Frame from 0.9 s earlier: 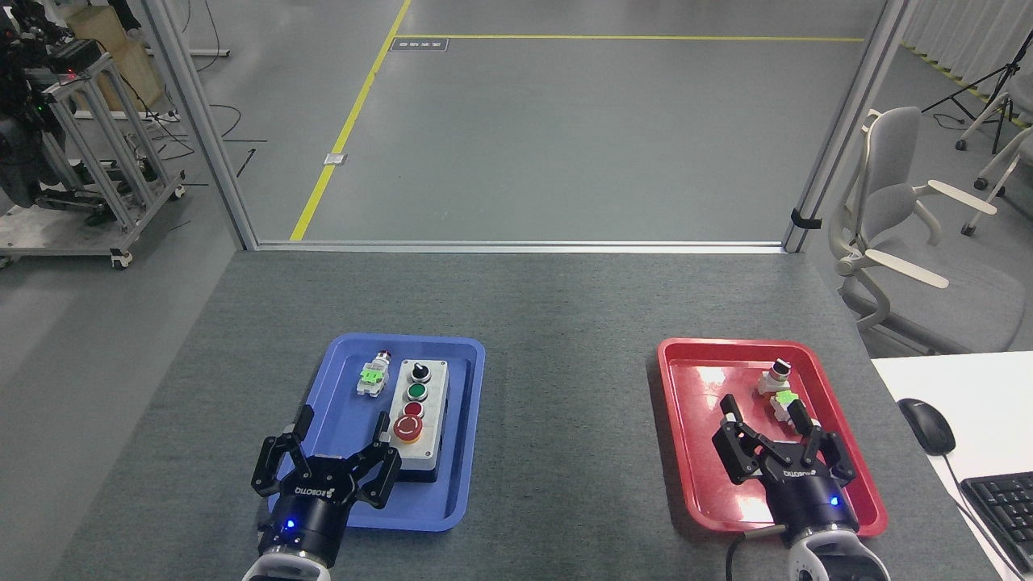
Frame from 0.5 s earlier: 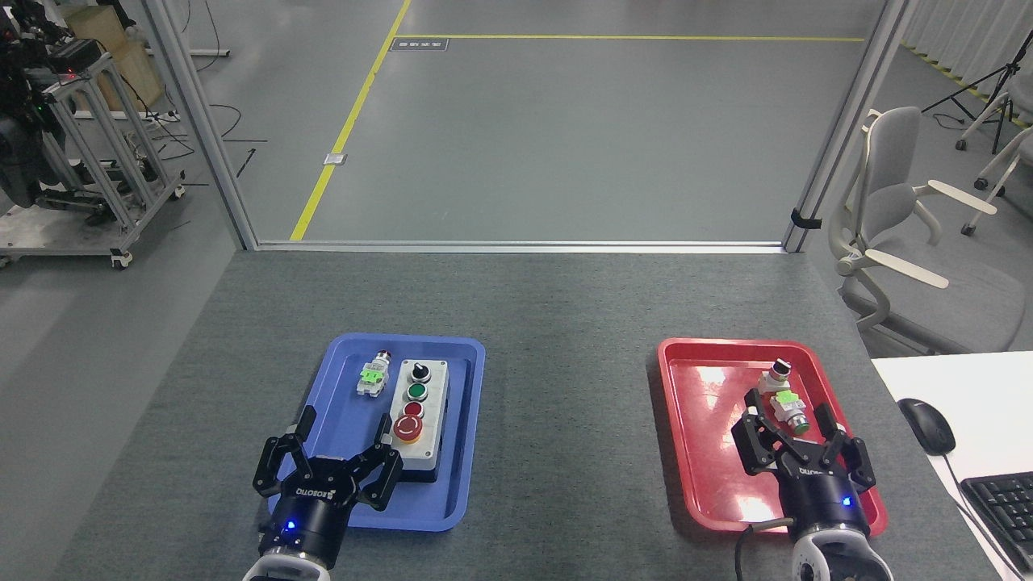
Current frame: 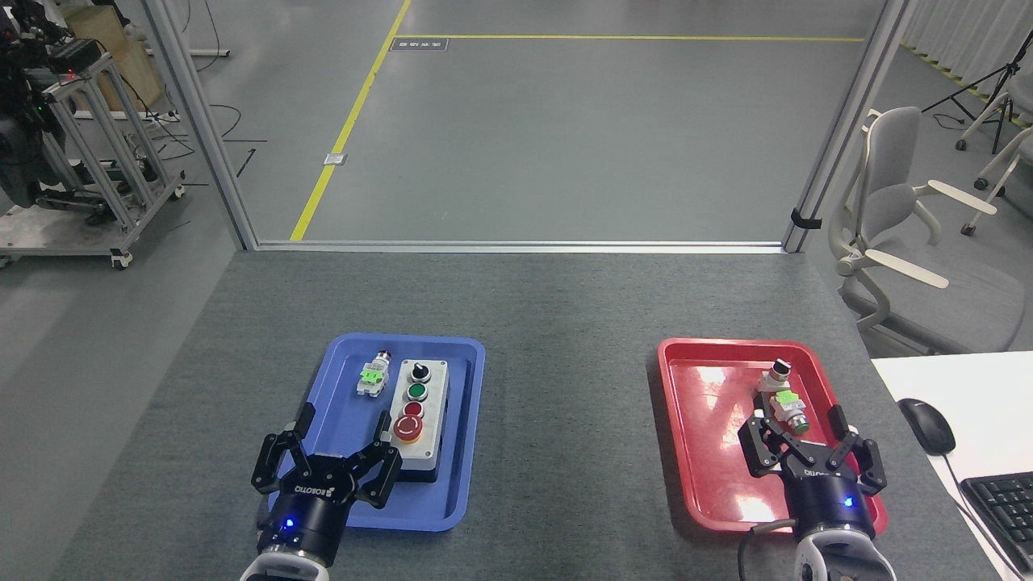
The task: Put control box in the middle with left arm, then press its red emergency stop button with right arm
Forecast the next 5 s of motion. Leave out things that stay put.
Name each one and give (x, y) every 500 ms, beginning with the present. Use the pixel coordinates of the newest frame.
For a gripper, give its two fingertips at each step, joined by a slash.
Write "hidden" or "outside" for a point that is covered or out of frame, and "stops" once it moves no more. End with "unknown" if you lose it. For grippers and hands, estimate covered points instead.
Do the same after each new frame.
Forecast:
grey control box with buttons: (415, 418) (415, 418) (415, 418) (415, 418) (415, 418) (415, 418) (409, 408) (471, 390) (572, 420) (597, 452) (596, 466)
robot's left gripper: (310, 404)/(379, 409) (317, 403)/(386, 410) (346, 421)/(413, 426) (366, 431)/(430, 435) (380, 433)/(442, 436) (380, 437)/(439, 438) (395, 432)/(404, 431) (455, 404)/(456, 404) (566, 429)/(566, 429) (592, 467)/(595, 469) (547, 470)/(604, 496)
robot's right gripper: (828, 404)/(760, 395) (824, 409)/(754, 404) (827, 401)/(757, 393) (828, 394)/(758, 387) (830, 391)/(761, 384) (829, 392)/(761, 384) (830, 391)/(761, 383) (829, 391)/(761, 383) (830, 388)/(762, 379) stops

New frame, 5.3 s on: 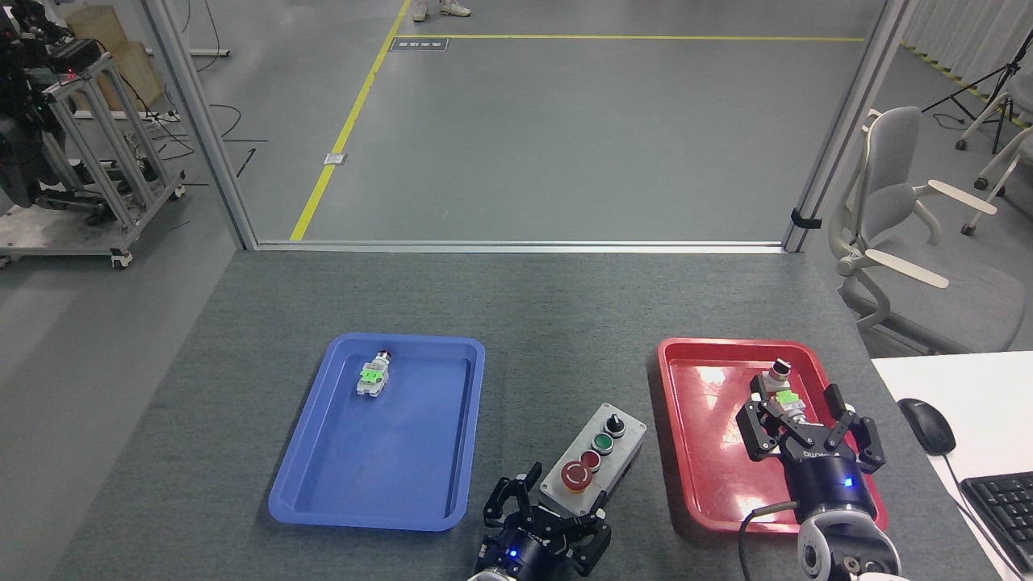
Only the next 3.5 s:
robot's left gripper: (542, 462)/(601, 486) (505, 423)/(568, 444) (354, 408)/(418, 417) (327, 416)/(391, 423) (313, 405)/(376, 411) (276, 397)/(335, 403) (275, 401)/(333, 407) (269, 408)/(328, 413)
robot's right gripper: (823, 382)/(757, 377) (726, 329)/(726, 329) (574, 398)/(574, 398) (562, 437)/(562, 437) (554, 453)/(554, 453) (552, 467)/(552, 467) (648, 359)/(608, 367) (778, 378)/(730, 372)

